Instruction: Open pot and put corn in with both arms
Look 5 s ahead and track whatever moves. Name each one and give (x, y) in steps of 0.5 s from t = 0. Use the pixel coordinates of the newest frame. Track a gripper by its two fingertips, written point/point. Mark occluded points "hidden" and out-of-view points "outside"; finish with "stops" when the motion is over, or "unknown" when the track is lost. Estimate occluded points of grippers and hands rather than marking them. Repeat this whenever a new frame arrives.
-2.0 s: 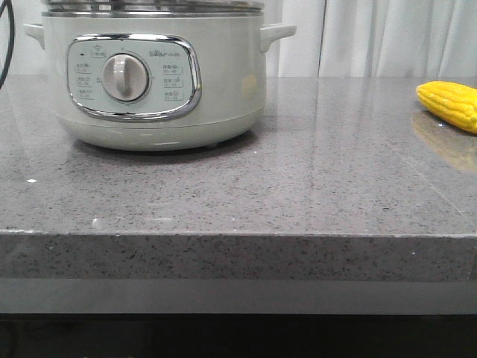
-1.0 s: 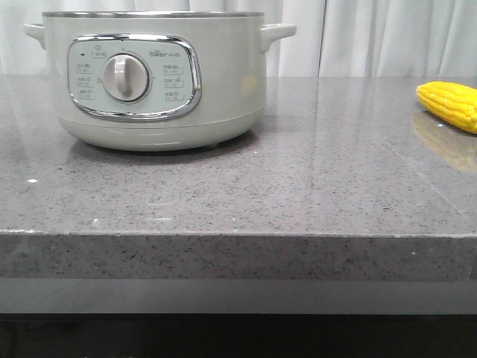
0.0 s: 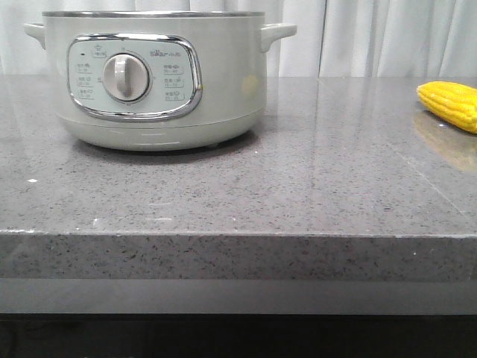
yellow corn cob: (455, 107) (455, 107) (445, 78) (436, 50) hidden hidden (167, 4) hidden hidden hidden hidden
robot's right gripper: outside (457, 84)/outside (454, 107)/outside (425, 50)/(459, 50) outside outside (170, 7)/(200, 7) (169, 10)/(203, 10) outside outside outside

